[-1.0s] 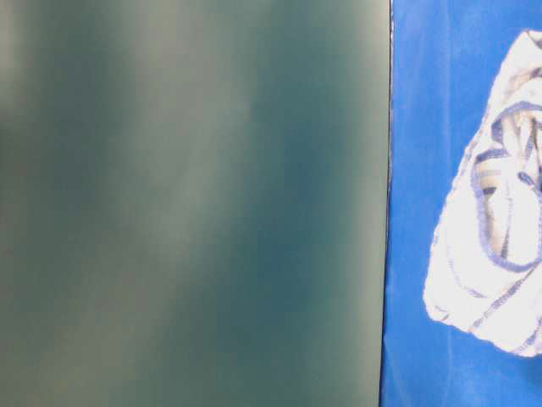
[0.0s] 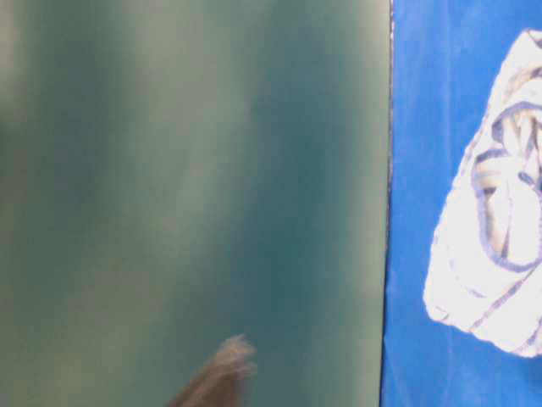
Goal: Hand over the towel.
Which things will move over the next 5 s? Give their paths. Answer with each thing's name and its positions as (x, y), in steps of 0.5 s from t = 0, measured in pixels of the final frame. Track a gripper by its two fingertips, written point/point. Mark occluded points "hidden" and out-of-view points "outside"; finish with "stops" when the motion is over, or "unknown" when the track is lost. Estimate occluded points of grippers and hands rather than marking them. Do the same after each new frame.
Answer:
white towel with blue stripes: (501, 219) (505, 208) (506, 204) (399, 242) (242, 277) (211, 289) (210, 290) (209, 307) (206, 318) (203, 283) (200, 142)
left gripper: (240, 343)/(249, 366) (500, 329)/(540, 341) (520, 328)/(539, 327) (303, 318)/(312, 320) (135, 340)/(143, 343) (102, 349)/(110, 352) (96, 354)/(104, 357) (94, 357)/(102, 360) (94, 356)/(102, 359) (89, 356)/(99, 360) (71, 381)/(82, 387)
right gripper: outside outside outside outside outside outside (151, 163)/(168, 159) (170, 249)/(182, 230) (188, 311)/(194, 286) (180, 265)/(183, 255) (115, 100)/(122, 95)

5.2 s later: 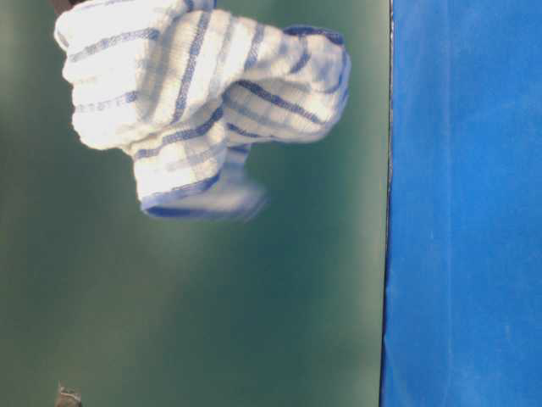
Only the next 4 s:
white towel with blue stripes: (199, 92) (250, 127) (391, 163) (502, 191) (498, 188) (485, 176) stops
right gripper: (91, 41)/(100, 37) (163, 103)/(171, 98) (340, 137)/(341, 133) (479, 163)/(474, 159) (462, 166)/(457, 161) (376, 161)/(372, 156) (274, 105)/(276, 100) (171, 49)/(179, 44) (113, 17)/(124, 12)

